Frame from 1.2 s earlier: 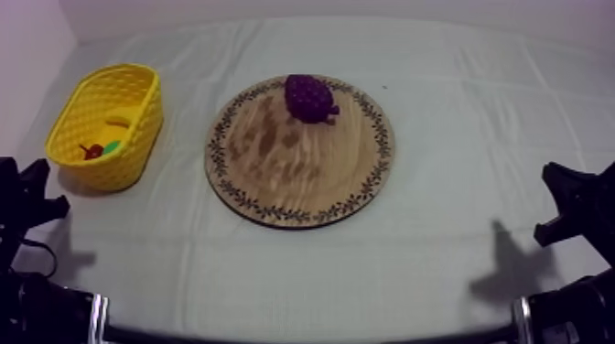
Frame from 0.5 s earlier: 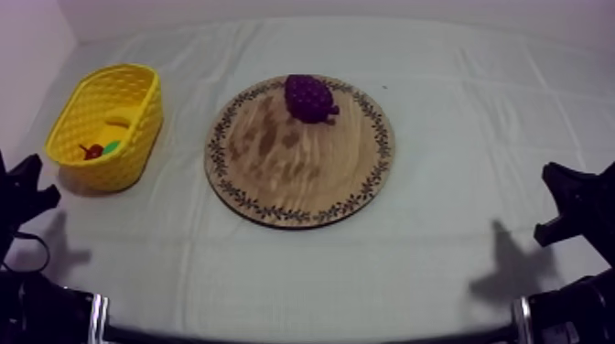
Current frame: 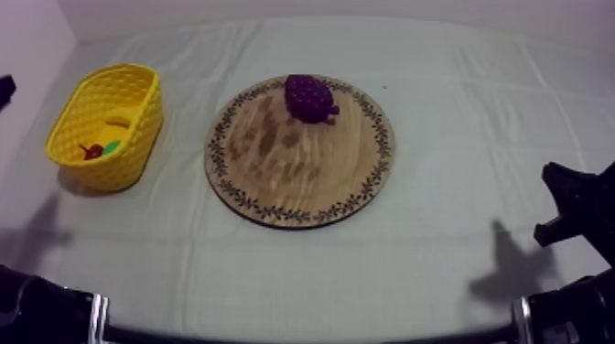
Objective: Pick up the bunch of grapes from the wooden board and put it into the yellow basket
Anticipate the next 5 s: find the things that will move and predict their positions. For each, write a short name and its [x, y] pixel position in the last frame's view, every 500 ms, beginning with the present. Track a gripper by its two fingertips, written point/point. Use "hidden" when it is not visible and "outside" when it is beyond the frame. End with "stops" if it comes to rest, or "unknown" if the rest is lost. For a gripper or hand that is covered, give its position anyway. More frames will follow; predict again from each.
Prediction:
purple toy grapes: [310, 99] [310, 99] [310, 99] [310, 99] [310, 99] [310, 99] [310, 99] [310, 99] [310, 99] [310, 99] [289, 69]
robot's left gripper: [15, 84]/[16, 84] outside outside [257, 19]/[257, 19] [264, 45]/[300, 45] [253, 64]/[320, 62] [265, 87]/[327, 83] [279, 99]/[337, 94] [283, 108]/[339, 104] [290, 107]/[335, 104] [287, 92]/[328, 89]

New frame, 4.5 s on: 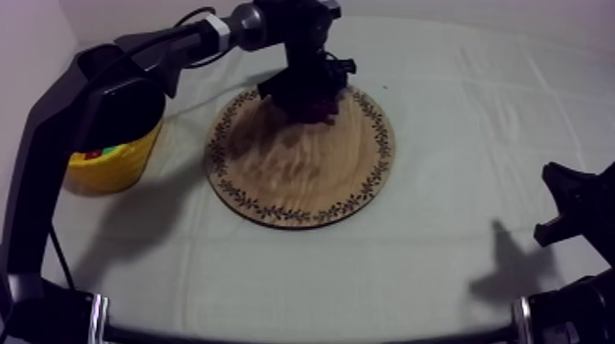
purple toy grapes: [310, 99] [289, 69] [228, 54] [124, 50] [81, 65] [86, 100] [97, 120] [105, 131] stops
robot's left gripper: [290, 107]/[335, 104] [287, 92]/[328, 89] [226, 57]/[271, 52] [108, 72]/[153, 67] [67, 55]/[106, 47] [81, 105]/[119, 104] [75, 99]/[130, 93] [55, 71]/[91, 62] [27, 77]/[28, 77] [31, 129]/[31, 129] [53, 170]/[53, 170]

